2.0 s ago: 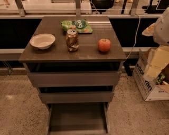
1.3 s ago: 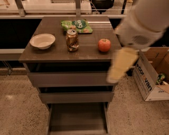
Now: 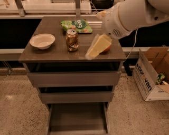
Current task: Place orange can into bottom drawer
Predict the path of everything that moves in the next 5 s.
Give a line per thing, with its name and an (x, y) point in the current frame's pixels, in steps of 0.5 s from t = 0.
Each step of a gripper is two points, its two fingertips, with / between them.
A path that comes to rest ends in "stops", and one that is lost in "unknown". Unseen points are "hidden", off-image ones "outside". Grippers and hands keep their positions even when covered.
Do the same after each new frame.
orange soda can: (72, 40) (72, 40) (72, 40) (72, 40) (72, 40) (72, 40) (72, 40) (71, 38) (74, 46) (78, 60) (77, 77)
robot gripper with yellow fingers: (88, 57)/(97, 15) (88, 45)/(100, 10) (76, 38)/(88, 7) (67, 42)/(80, 15) (59, 46)/(72, 22) (62, 46)/(72, 27) (64, 41)/(70, 28) (63, 37)/(67, 25) (66, 47)/(69, 33) (69, 62)/(71, 47) (68, 79)/(71, 66)

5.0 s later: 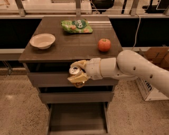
orange soda can: (77, 77) (77, 81) (77, 92) (79, 106) (77, 114) (83, 111) (90, 105) (90, 106) (90, 110) (90, 113) (89, 114)
robot gripper with yellow fingers: (68, 79)/(71, 66) (69, 82)/(72, 70) (70, 93)/(72, 80) (73, 107)/(76, 95) (72, 115)/(75, 104) (78, 113)/(81, 102) (84, 108)/(88, 98) (84, 108)/(88, 99) (85, 113)/(88, 104) (85, 117)/(88, 108) (84, 118)/(87, 109)

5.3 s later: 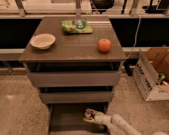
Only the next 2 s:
orange soda can: (88, 115) (89, 118) (89, 122) (90, 122) (91, 121)
robot gripper with yellow fingers: (84, 119)/(86, 110) (84, 122)/(88, 107) (84, 126)/(91, 103) (85, 127)/(93, 104) (89, 128)/(97, 106)

